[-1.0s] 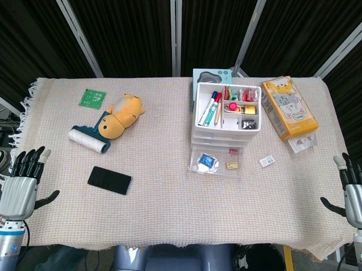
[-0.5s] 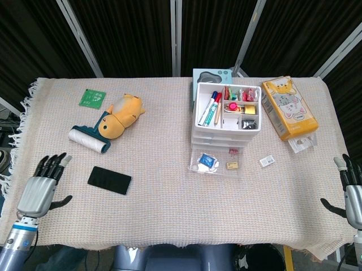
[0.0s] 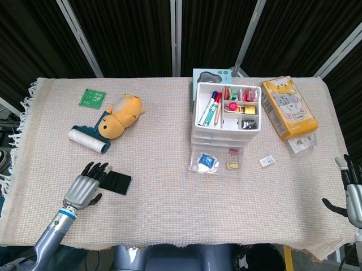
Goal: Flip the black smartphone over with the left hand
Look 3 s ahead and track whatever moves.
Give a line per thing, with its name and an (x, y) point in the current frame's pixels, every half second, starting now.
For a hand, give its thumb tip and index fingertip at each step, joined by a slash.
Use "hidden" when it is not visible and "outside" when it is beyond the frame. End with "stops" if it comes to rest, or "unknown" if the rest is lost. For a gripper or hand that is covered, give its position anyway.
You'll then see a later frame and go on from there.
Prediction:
black smartphone: (110, 180) (110, 180) (110, 179) (111, 176) (110, 170) (111, 161) (113, 163)
left robot hand: (101, 194)/(111, 167) (110, 191)/(119, 165) (110, 189)/(120, 168) (111, 185)/(119, 169) (110, 176)/(117, 164) (113, 159)/(119, 147) (117, 152)/(122, 141)

